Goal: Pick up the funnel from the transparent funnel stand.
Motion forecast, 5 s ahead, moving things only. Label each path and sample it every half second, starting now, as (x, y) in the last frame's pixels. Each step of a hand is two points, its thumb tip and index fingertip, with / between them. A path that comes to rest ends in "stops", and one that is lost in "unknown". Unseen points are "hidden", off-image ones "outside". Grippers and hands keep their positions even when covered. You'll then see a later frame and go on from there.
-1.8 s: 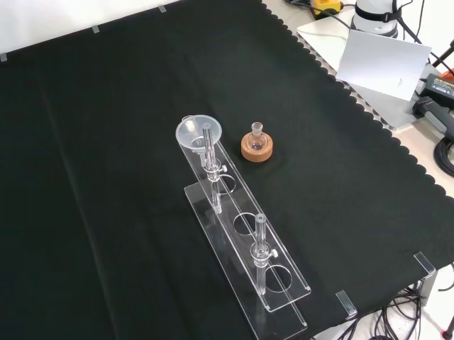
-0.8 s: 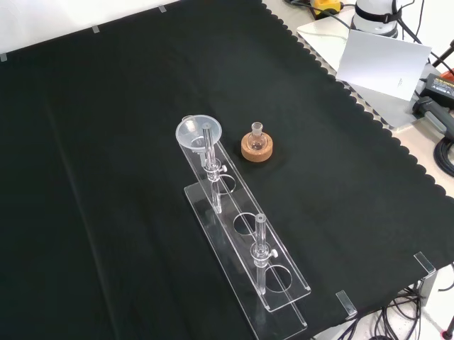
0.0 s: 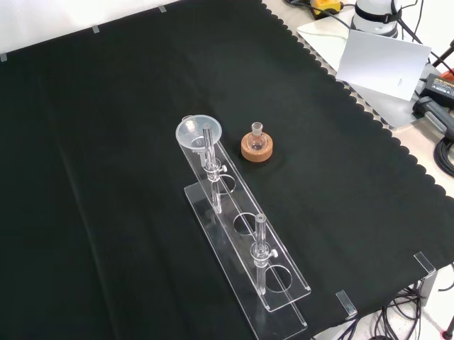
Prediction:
white five-fingered robot hand: outside (248, 26)/(170, 6) (248, 49)/(171, 33) (246, 70)/(168, 59) (235, 86)/(157, 78) (230, 99)/(152, 93) (229, 113)/(152, 110) (233, 125)/(159, 129) (239, 133)/(166, 140) (243, 140)/(171, 149) (241, 145)/(170, 154)

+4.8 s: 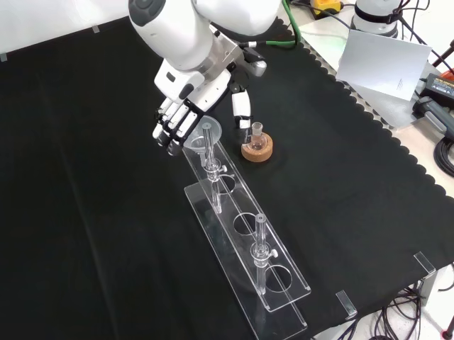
translucent plastic funnel: (199, 135) (199, 135) (199, 135) (198, 135) (198, 135) (197, 135) (198, 135) (199, 135) (198, 132) (193, 124) (185, 111)
white five-fingered robot hand: (245, 144)/(174, 154) (236, 145)/(164, 154) (231, 146)/(160, 155) (233, 147)/(164, 156) (234, 148)/(168, 156) (232, 145)/(168, 153) (229, 142)/(169, 149) (231, 144)/(170, 151) (229, 142)/(170, 147) (224, 133)/(162, 136) (217, 120)/(152, 122)

